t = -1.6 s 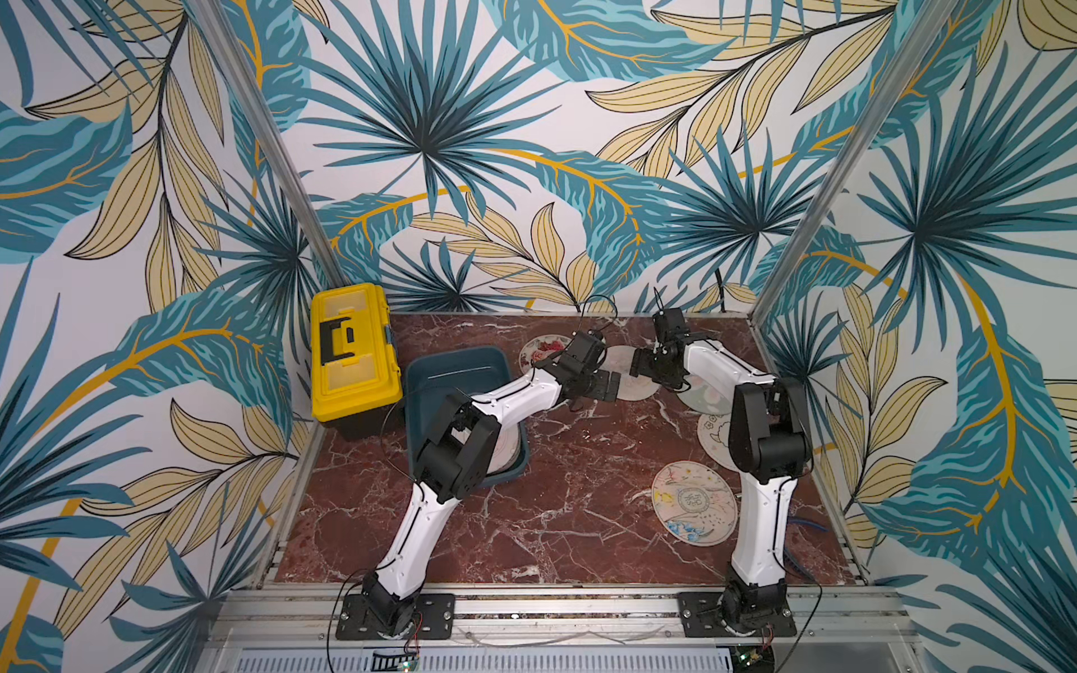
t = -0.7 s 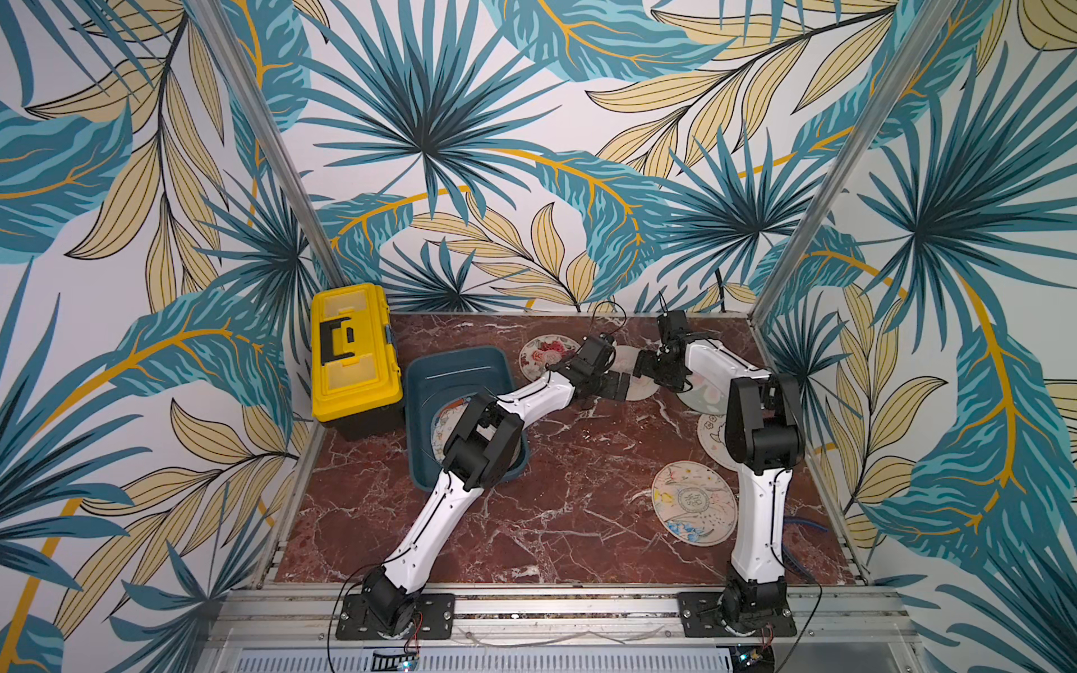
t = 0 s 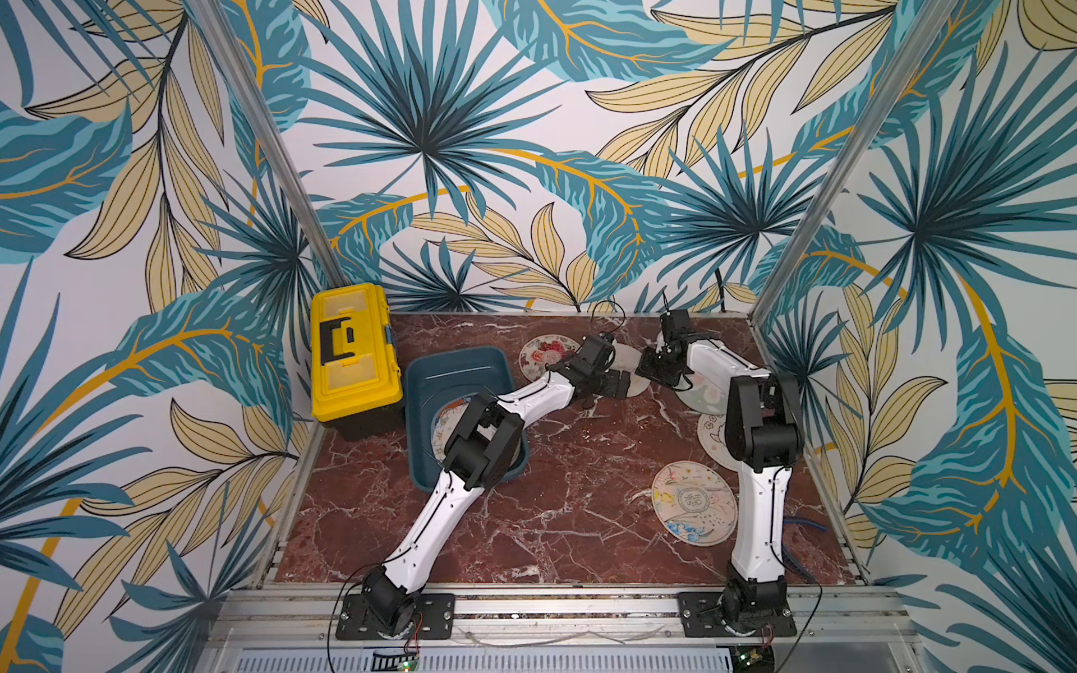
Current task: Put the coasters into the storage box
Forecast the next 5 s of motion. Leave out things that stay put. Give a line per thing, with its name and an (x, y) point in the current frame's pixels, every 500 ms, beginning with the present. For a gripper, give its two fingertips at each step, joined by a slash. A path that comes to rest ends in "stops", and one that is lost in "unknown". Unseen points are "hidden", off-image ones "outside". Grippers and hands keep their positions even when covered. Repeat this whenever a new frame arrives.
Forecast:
pale pink coaster: (619, 370) (618, 369) (615, 368) (601, 362) (573, 348) (527, 355) (481, 380) (464, 405) (463, 420) (466, 431) (468, 432)
left gripper: (631, 377)/(626, 397) (622, 377)/(618, 395) (619, 376)/(615, 394) (611, 371)/(605, 391) (584, 361)/(579, 383) (545, 371)/(540, 391) (510, 396)/(505, 414) (498, 419)/(493, 437) (495, 429)/(490, 449) (496, 427)/(491, 451) (510, 400)/(505, 424)
right gripper: (643, 353)/(636, 372) (643, 353)/(635, 372) (644, 356)/(635, 376) (645, 360)/(637, 379) (647, 359)/(639, 376) (631, 354)/(623, 371) (601, 349)/(594, 365) (581, 347)/(574, 364) (579, 348)/(572, 365) stops

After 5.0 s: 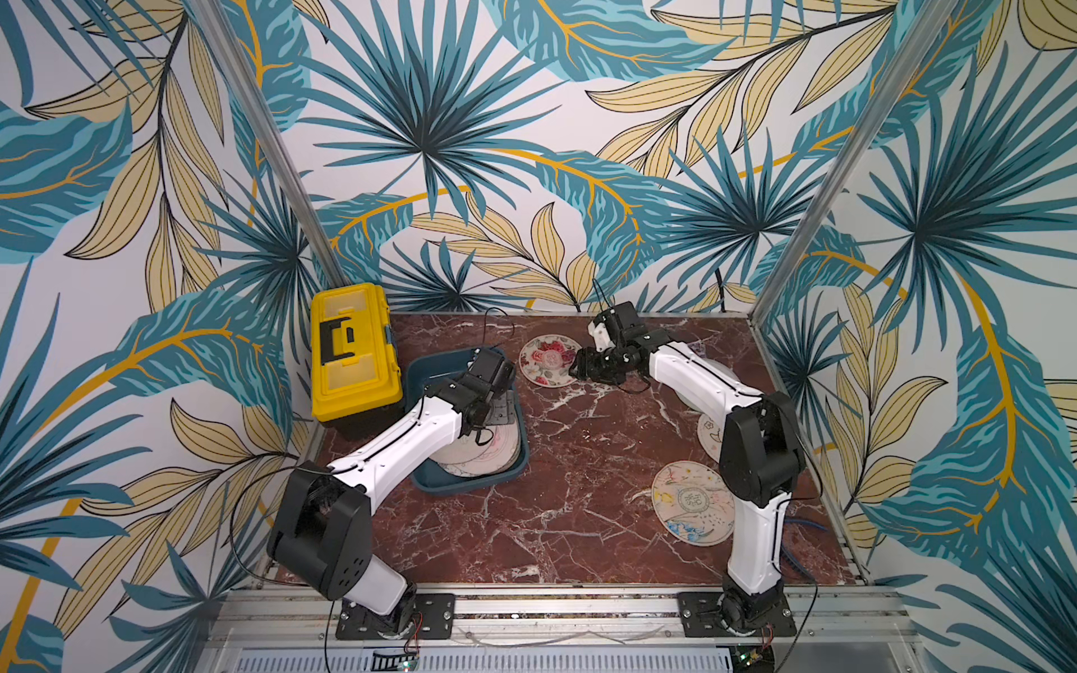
red floral coaster: (552, 360) (552, 360) (552, 360) (552, 360) (552, 360) (552, 360) (552, 360) (552, 360) (552, 360) (552, 358) (567, 343)
left gripper: (510, 400)/(505, 424) (547, 378)/(542, 402) (573, 366)/(567, 390) (580, 365)/(573, 389) (586, 366)/(579, 390) (587, 368)/(580, 391) (587, 368)/(579, 392) (583, 369)/(575, 389) (579, 370)/(570, 385) (576, 368)/(567, 384) (582, 355)/(576, 372)
right gripper: (577, 355)/(570, 374) (588, 351)/(581, 368) (594, 352)/(587, 368) (595, 352)/(589, 369) (613, 350)/(605, 366) (618, 353)/(609, 368) (618, 357)/(609, 372) (618, 356)/(610, 371) stops

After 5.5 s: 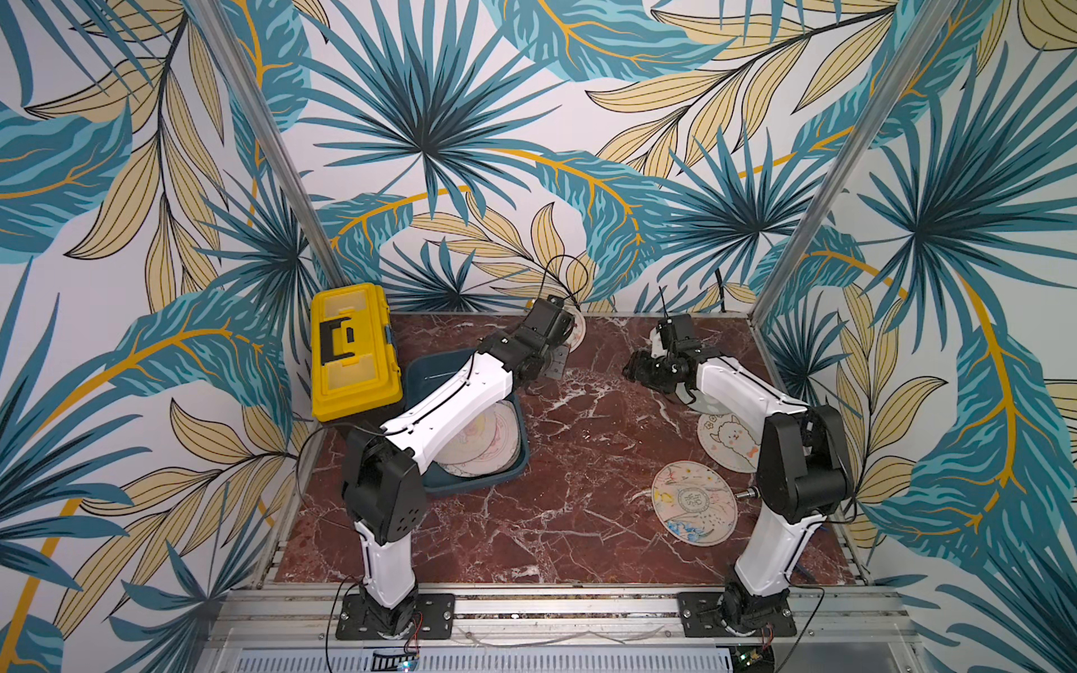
pale pink coaster: (461, 432) (461, 432) (461, 432) (461, 432) (461, 432) (461, 432) (476, 427) (503, 422) (532, 417) stops
red floral coaster: (557, 330) (506, 349) (493, 384) (486, 416) (485, 422) (485, 422) (499, 416) (528, 411) (559, 407) stops
teal storage box: (466, 419) (466, 419) (466, 419) (466, 419) (466, 419) (466, 419) (481, 415) (509, 409) (540, 404) stops
left gripper: (567, 352)/(560, 374) (526, 367)/(518, 382) (533, 384)/(525, 399) (529, 413)/(519, 428) (528, 422)/(517, 441) (522, 417)/(513, 434) (536, 403)/(528, 419) (563, 395)/(556, 413) (592, 389)/(587, 411) (594, 380)/(589, 407) (611, 386)/(602, 415)
right gripper: (631, 357)/(624, 374) (635, 357)/(626, 374) (636, 358)/(628, 375) (636, 358)/(629, 375) (636, 358)/(629, 375) (636, 358)/(629, 375) (637, 358)/(629, 377) (659, 357)/(650, 375) (685, 355)/(676, 374) (710, 363)/(702, 382) (716, 363)/(708, 382)

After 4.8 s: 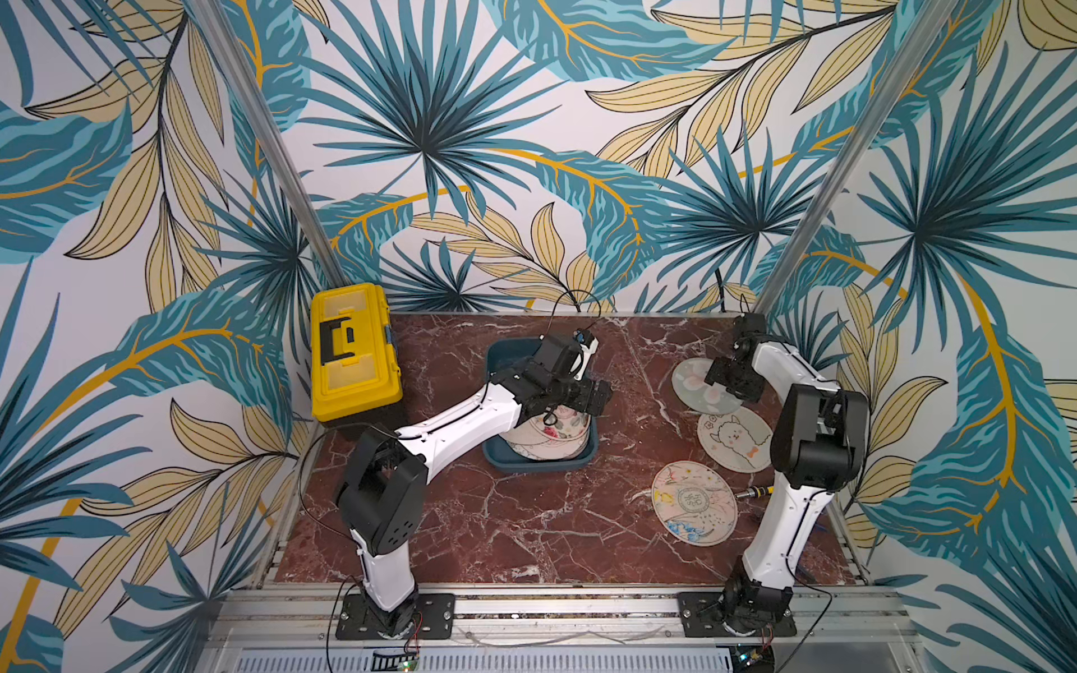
pale green coaster: (707, 385) (707, 385) (707, 385) (707, 385) (707, 385) (707, 382) (704, 369) (651, 345) (596, 348) (540, 387) (535, 398)
left gripper: (611, 385)/(602, 414) (611, 387)/(601, 417) (609, 387)/(599, 417) (608, 387)/(597, 417) (606, 389)/(596, 417) (602, 389)/(594, 417) (588, 380)/(584, 410) (559, 379)/(555, 407) (525, 379)/(525, 411) (517, 379)/(517, 411) (515, 379)/(517, 411)
right gripper: (714, 363)/(705, 382) (720, 363)/(712, 382) (717, 365)/(710, 385) (719, 365)/(712, 385) (720, 370)/(719, 387) (724, 362)/(720, 373) (709, 350)/(705, 362) (661, 333)/(658, 348) (604, 337)/(602, 348) (549, 372)/(545, 382) (545, 380)/(542, 392)

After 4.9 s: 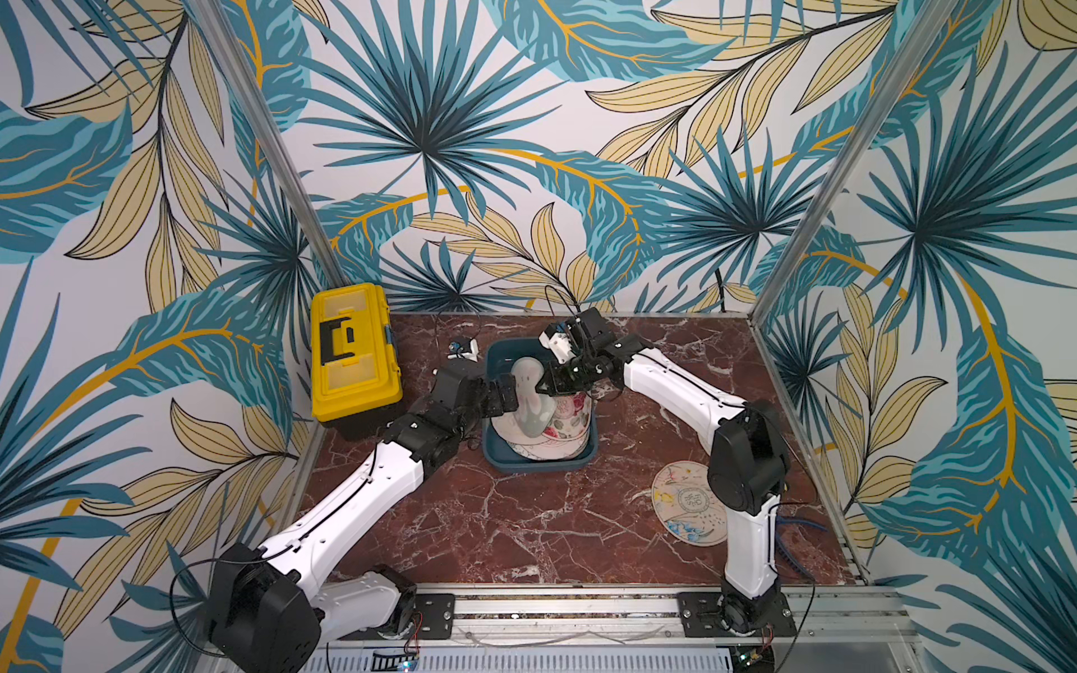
left gripper: (515, 379)/(517, 411) (517, 380)/(518, 412) (525, 385)/(525, 417) (560, 399)/(554, 431) (593, 412)/(582, 442) (618, 421)/(604, 449) (631, 428)/(616, 454) stops
right gripper: (542, 380)/(538, 390) (555, 380)/(557, 400) (555, 380)/(557, 400) (583, 369)/(584, 390) (626, 375)/(625, 396) (662, 387)/(659, 407) (675, 396)/(671, 416) (688, 403)/(683, 423) (696, 407)/(692, 425) stops

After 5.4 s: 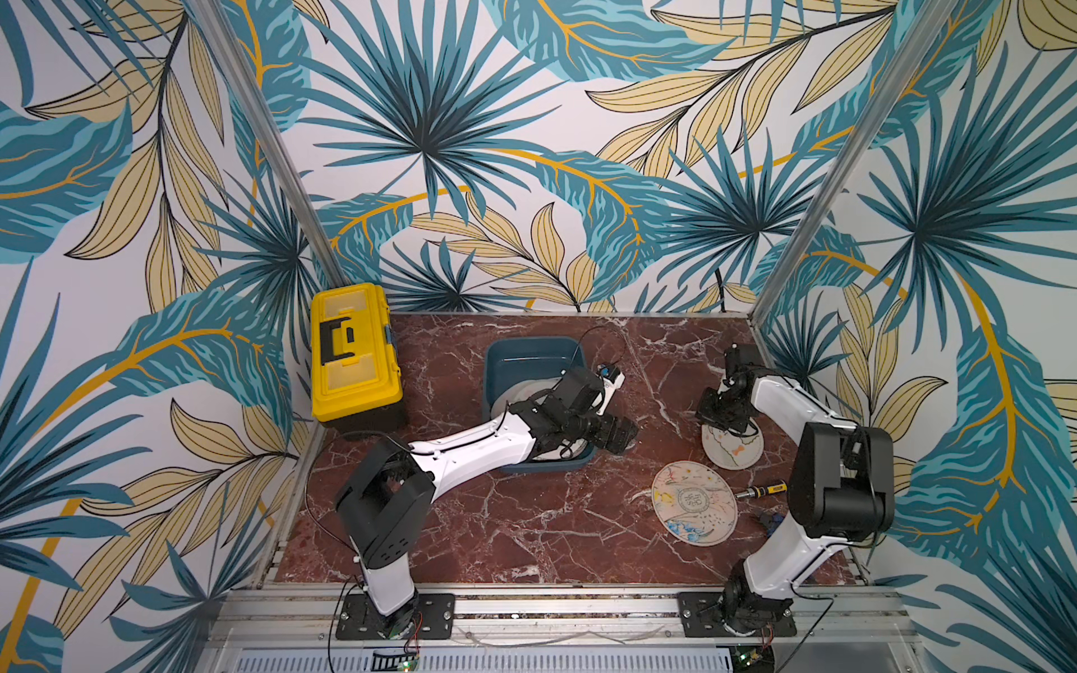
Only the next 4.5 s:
cream cartoon animal coaster: (732, 437) (690, 410) (648, 382) (606, 355) (577, 369) (548, 383) (542, 394) (542, 399) stops
left gripper: (638, 427)/(621, 454) (617, 416)/(604, 445) (596, 405)/(586, 436) (576, 394)/(569, 427) (571, 394)/(564, 428) (566, 395)/(560, 429) (565, 397)/(559, 430) (565, 397)/(560, 431) (586, 415)/(577, 447) (612, 438)/(598, 467)
right gripper: (702, 404)/(698, 416) (673, 384)/(669, 397) (643, 363)/(640, 377) (614, 343)/(611, 358) (584, 359)/(581, 372) (555, 374)/(551, 386) (547, 381)/(544, 393) (550, 381)/(549, 399) (584, 382)/(584, 404) (626, 385)/(626, 410)

